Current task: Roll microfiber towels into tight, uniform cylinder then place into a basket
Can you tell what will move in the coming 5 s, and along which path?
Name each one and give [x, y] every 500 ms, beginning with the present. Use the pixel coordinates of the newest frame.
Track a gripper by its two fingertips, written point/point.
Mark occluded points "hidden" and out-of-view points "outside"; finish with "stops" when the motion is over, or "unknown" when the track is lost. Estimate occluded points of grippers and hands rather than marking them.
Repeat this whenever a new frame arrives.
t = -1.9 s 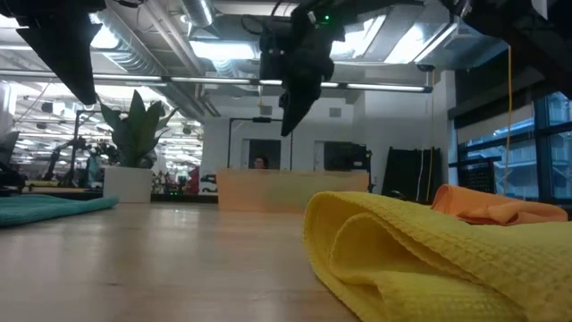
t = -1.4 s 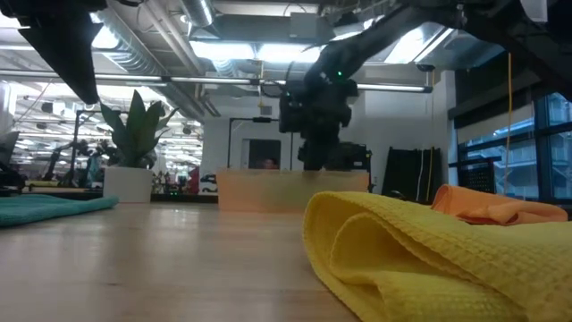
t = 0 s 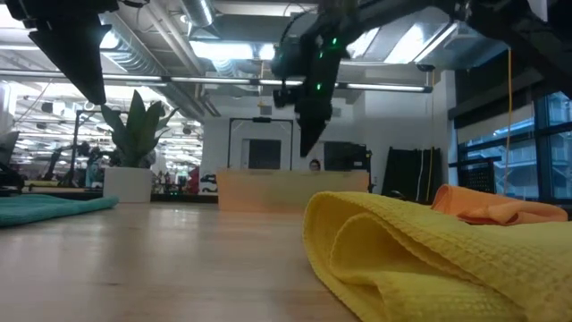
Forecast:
yellow microfiber towel: [465, 264] [465, 264] [465, 264] [465, 264] [465, 264] [465, 264] [465, 265] [464, 262] [463, 256] [460, 254] [452, 246]
robot's left gripper: [96, 102]/[98, 104] [117, 95]/[120, 95] [206, 79]/[205, 77] [272, 115]/[266, 117] [355, 130]/[345, 132] [395, 144]/[385, 151] [391, 164]/[376, 177] [398, 207]/[386, 225] [393, 218]/[380, 238] [394, 226]/[385, 243] [377, 197]/[377, 197]
robot's right gripper: [303, 156]/[303, 156] [338, 109]/[339, 111] [380, 84]/[374, 90] [423, 71]/[409, 82] [439, 55]/[420, 70] [440, 56]/[421, 70] [428, 40]/[412, 58] [424, 13]/[407, 37] [439, 3]/[417, 28] stops

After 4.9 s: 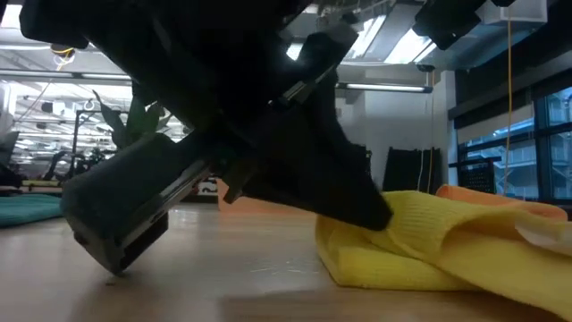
yellow microfiber towel: [458, 247] [431, 241] [404, 235] [390, 233] [379, 232] [371, 231] [367, 230] [363, 228] [366, 229] stops
robot's left gripper: [379, 220]/[379, 220] [329, 150]/[329, 150] [267, 193]/[267, 193] [257, 196]/[257, 196] [238, 203]/[238, 203] [231, 206]/[231, 206] [229, 208]/[229, 208] stops
robot's right gripper: [439, 3]/[417, 29] [439, 3]/[417, 29] [460, 24]/[433, 52] [545, 122]/[503, 140] outside outside outside outside/[566, 221] outside outside/[568, 232] outside

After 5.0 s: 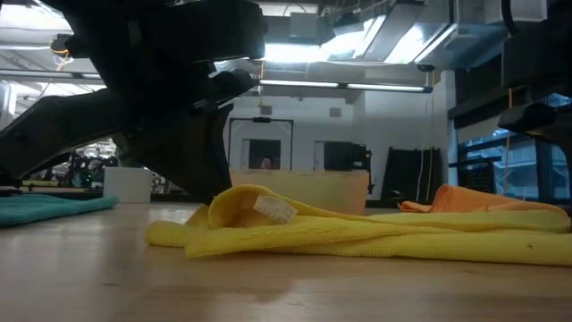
yellow microfiber towel: [368, 230] [374, 226] [377, 224] [383, 221] [386, 217] [388, 217] stops
robot's left gripper: [228, 209]/[228, 209] [228, 209]/[228, 209] [230, 207]/[226, 211] [210, 163]/[205, 169] [197, 119]/[189, 123] [188, 119]/[180, 122] [180, 116]/[171, 120] [180, 117]/[171, 120] [181, 117]/[171, 120] [171, 115]/[160, 118] [171, 115]/[161, 118]
robot's right gripper: outside outside/[570, 198] [531, 191]/[531, 191] [480, 164]/[480, 164] [439, 164]/[439, 164] [428, 166]/[428, 166] [420, 190]/[420, 190] [413, 197]/[415, 194] [402, 175]/[410, 167] [418, 158]/[401, 149] [401, 213]/[381, 192]

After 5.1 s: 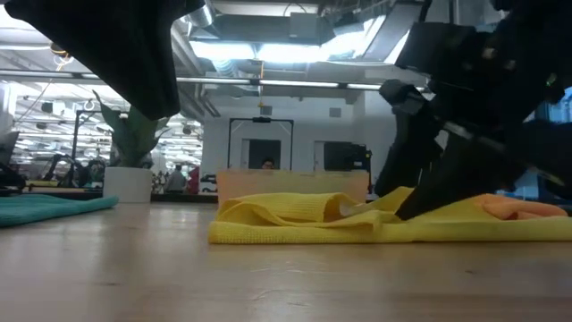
yellow microfiber towel: [390, 221] [379, 220] [368, 220] [363, 217] [350, 207] [351, 209] [351, 213] [348, 212] [354, 218] stops
robot's left gripper: [171, 115]/[161, 118] [171, 115]/[162, 118] [171, 115]/[161, 118] [171, 115]/[161, 118] [171, 115]/[161, 118] [171, 115]/[161, 118] [171, 115]/[161, 118] [171, 114]/[161, 117] [171, 114]/[161, 117] [166, 150]/[158, 155] [246, 163]/[245, 169]
robot's right gripper: [397, 218]/[376, 196] [352, 216]/[336, 190] [333, 214]/[322, 191] [321, 205]/[321, 204] [302, 169]/[302, 169] [295, 180]/[296, 178] [293, 189]/[294, 187] [286, 187]/[287, 185] [284, 187]/[287, 182] [345, 180]/[344, 174] [425, 213]/[419, 204]

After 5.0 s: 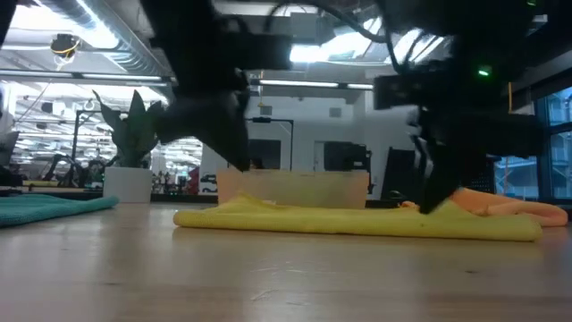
yellow microfiber towel: [357, 220] [350, 220] [318, 221] [277, 224] [268, 228] [267, 228] [262, 228] [257, 233] stops
robot's left gripper: [246, 163]/[245, 169] [248, 217]/[246, 222] [225, 231]/[221, 236] [248, 233]/[244, 237] [215, 171]/[210, 174] [172, 222]/[167, 228] [181, 231]/[174, 236] [175, 203]/[166, 206] [121, 184]/[101, 187] [115, 182]/[95, 185] [105, 202]/[67, 211]
robot's right gripper: [425, 213]/[419, 204] [431, 225]/[425, 214] [396, 226]/[395, 215] [364, 218]/[363, 208] [356, 179]/[353, 176] [367, 226]/[364, 218] [354, 221]/[352, 212] [342, 186]/[339, 179] [385, 154]/[363, 146] [379, 126]/[357, 127] [415, 141]/[370, 142]

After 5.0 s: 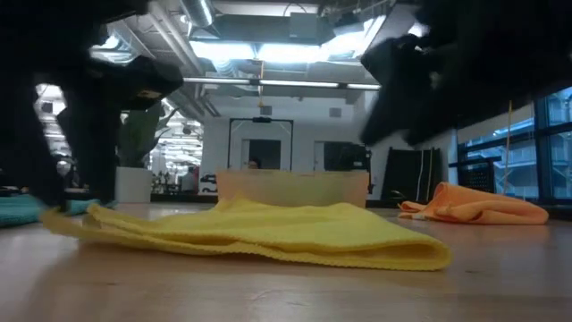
yellow microfiber towel: [256, 233] [256, 233] [255, 233] [253, 231] [243, 223] [234, 206] [208, 188] [200, 185] [199, 184] [192, 183] [182, 179]
robot's left gripper: [105, 202]/[67, 211] [98, 200]/[57, 210] [98, 208]/[56, 219] [98, 208]/[56, 219] [96, 205]/[56, 216] [99, 203]/[58, 215] [76, 204]/[30, 216] [76, 181]/[47, 189] [103, 194]/[84, 206] [105, 213]/[85, 227] [98, 227]/[77, 241]
robot's right gripper: [415, 141]/[370, 142] [468, 229]/[400, 204] [449, 273]/[386, 233] [417, 260]/[401, 249] [390, 220]/[389, 219] [307, 150]/[307, 150] [238, 112]/[238, 112] [235, 114]/[235, 114] [234, 113]/[234, 113] [213, 88]/[213, 88] [188, 100]/[188, 100]

